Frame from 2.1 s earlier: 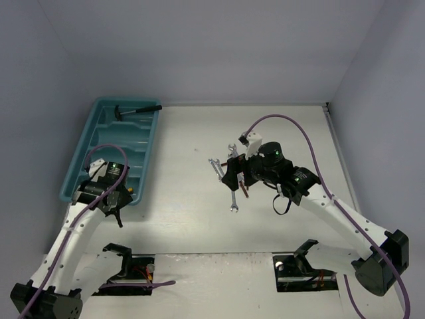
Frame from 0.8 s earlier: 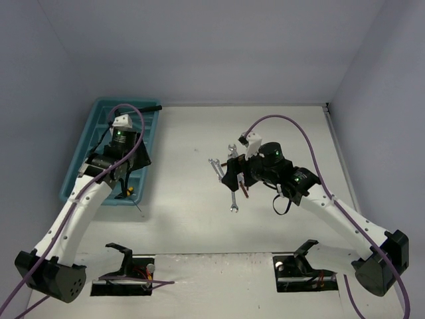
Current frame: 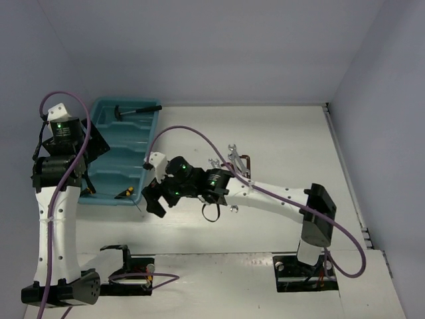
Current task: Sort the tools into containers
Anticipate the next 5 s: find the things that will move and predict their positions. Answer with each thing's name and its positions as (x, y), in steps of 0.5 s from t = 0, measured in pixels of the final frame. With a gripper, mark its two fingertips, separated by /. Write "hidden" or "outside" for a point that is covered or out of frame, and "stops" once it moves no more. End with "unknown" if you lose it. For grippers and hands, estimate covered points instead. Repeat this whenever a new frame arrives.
yellow and black T-handle driver: (129, 197) (129, 197) (122, 197) (109, 196) (104, 193) stops
robot's left gripper: (77, 157)/(100, 144) (67, 159)/(93, 146) (69, 158)/(94, 146) (73, 162)/(98, 150) (76, 163)/(101, 152) (84, 161)/(109, 151) (110, 155)/(133, 148) (131, 165)/(154, 160) (135, 166)/(157, 161) (142, 166)/(165, 162) (148, 166)/(170, 163)
robot's right gripper: (148, 209)/(162, 190) (135, 212)/(146, 200) (140, 205)/(142, 203) (138, 202)/(139, 201) (131, 199)/(133, 196) (153, 181)/(167, 170) (229, 173)/(243, 172) (236, 160)/(244, 159) (230, 164)/(237, 162) (232, 166)/(236, 165) (234, 166)/(236, 165)

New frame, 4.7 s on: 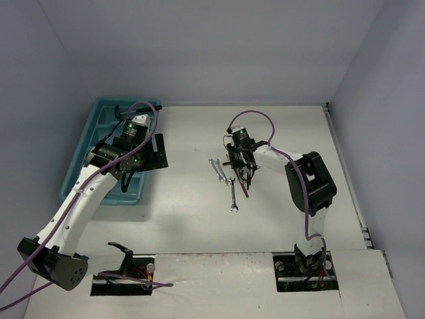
medium silver wrench: (236, 169) (237, 169) (232, 171) (217, 170) (213, 172) (213, 173) (174, 161) (133, 148) (117, 159) (124, 167) (124, 167)
robot's left gripper: (144, 166)/(166, 163) (149, 166)/(171, 162) (154, 163)/(176, 160) (177, 163)/(194, 156) (194, 159)/(207, 151) (210, 159)/(211, 158) (202, 149)/(204, 147) (125, 131)/(126, 129) (108, 152)/(110, 148) (94, 151)/(103, 140) (133, 142)/(146, 136)
robot's right gripper: (233, 166)/(236, 165) (235, 167)/(237, 166) (228, 169)/(231, 169) (212, 167)/(215, 165) (209, 169)/(211, 167) (210, 168)/(212, 167) (203, 166)/(223, 154) (219, 160)/(243, 150) (231, 161)/(255, 155) (235, 168)/(254, 166) (237, 159)/(245, 158)

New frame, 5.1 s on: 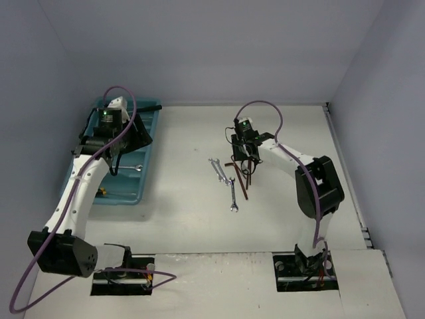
large silver wrench: (240, 160) (240, 160) (240, 159) (240, 154) (221, 149) (206, 161) (205, 160) (199, 154) (155, 140) (121, 156) (122, 165)
robot's left gripper: (136, 145)/(150, 139) (144, 147)/(158, 142) (147, 148)/(162, 144) (160, 151)/(174, 148) (184, 141)/(197, 137) (194, 145)/(206, 141) (197, 146)/(206, 143) (203, 143)/(204, 142) (148, 126)/(150, 125) (112, 146)/(114, 143) (103, 151)/(111, 140)
robot's right gripper: (238, 158)/(245, 157) (239, 159)/(244, 158) (238, 160)/(242, 159) (239, 157)/(241, 157) (214, 150)/(217, 149) (204, 162)/(206, 161) (202, 161)/(205, 159) (202, 157)/(205, 155) (211, 153)/(232, 146) (228, 166)/(249, 162) (229, 183)/(245, 182)

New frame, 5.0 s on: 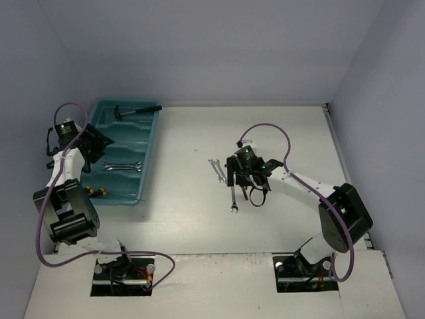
medium silver wrench: (233, 195) (231, 193) (230, 191) (230, 187) (224, 174) (220, 171) (213, 163) (161, 155) (118, 165) stops
robot's left gripper: (104, 152)/(113, 141) (105, 148)/(119, 138) (135, 148)/(151, 143) (169, 159)/(184, 157) (197, 156)/(209, 152) (212, 160)/(222, 157) (216, 153)/(217, 153) (130, 134)/(131, 132) (111, 156)/(118, 146) (111, 151)/(121, 142) (128, 153)/(139, 146)
robot's right gripper: (229, 182)/(246, 181) (223, 193)/(235, 192) (227, 190)/(228, 190) (229, 192)/(232, 191) (222, 170)/(224, 169) (216, 167)/(219, 166) (210, 165)/(224, 159) (219, 161)/(239, 156) (223, 168)/(241, 166) (221, 171)/(230, 170) (216, 170)/(225, 169)

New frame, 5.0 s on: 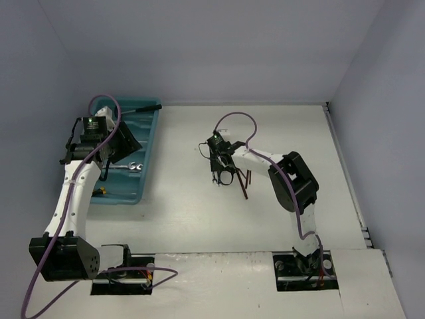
small silver wrench: (218, 173) (223, 177) (226, 175) (223, 170) (221, 166) (180, 151) (139, 152) (117, 165) (117, 165) (118, 165) hidden
robot's left gripper: (128, 154)/(140, 147) (144, 156)/(156, 151) (180, 157)/(191, 154) (206, 152)/(216, 149) (219, 154)/(221, 154) (191, 138)/(193, 138) (110, 149)/(113, 144) (101, 156)/(108, 147) (107, 151)/(117, 142) (120, 151)/(132, 145) (157, 158)/(168, 154)
robot's right gripper: (216, 170)/(225, 169) (223, 176)/(225, 175) (225, 175)/(227, 174) (219, 163)/(221, 162) (218, 161)/(220, 160) (211, 159)/(229, 152) (218, 163)/(237, 158) (214, 170)/(228, 167) (209, 173)/(221, 170) (211, 170)/(213, 170) (213, 179)/(215, 179)

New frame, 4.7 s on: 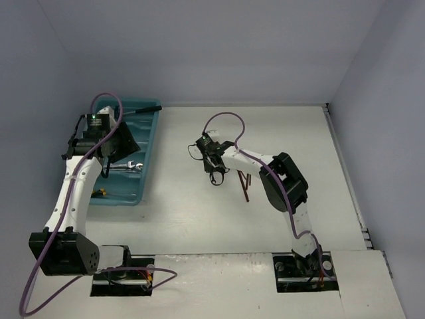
smallest silver wrench: (212, 171) (210, 165) (208, 162) (197, 157) (152, 147) (112, 156) (120, 163) (120, 163) hidden (120, 163) (120, 163)
large copper hex key: (240, 181) (240, 181) (240, 181) (240, 181) (240, 181) (240, 181) (240, 181) (237, 180) (221, 167) (212, 165) (213, 165)
robot's left gripper: (127, 154)/(139, 148) (170, 158)/(181, 154) (197, 152)/(206, 148) (205, 149)/(207, 148) (140, 132)/(142, 131) (109, 158)/(114, 151) (106, 151)/(115, 143) (139, 147)/(151, 142) (184, 154)/(195, 151) (202, 152)/(211, 149) (209, 150)/(211, 150)
robot's right gripper: (211, 171)/(212, 171) (210, 174)/(212, 174) (205, 159)/(207, 158) (204, 159)/(207, 158) (215, 158)/(234, 152) (234, 169)/(248, 167) (237, 185)/(244, 184) (238, 182)/(240, 181) (217, 176)/(220, 175) (212, 170)/(214, 169) (212, 169)/(214, 168)

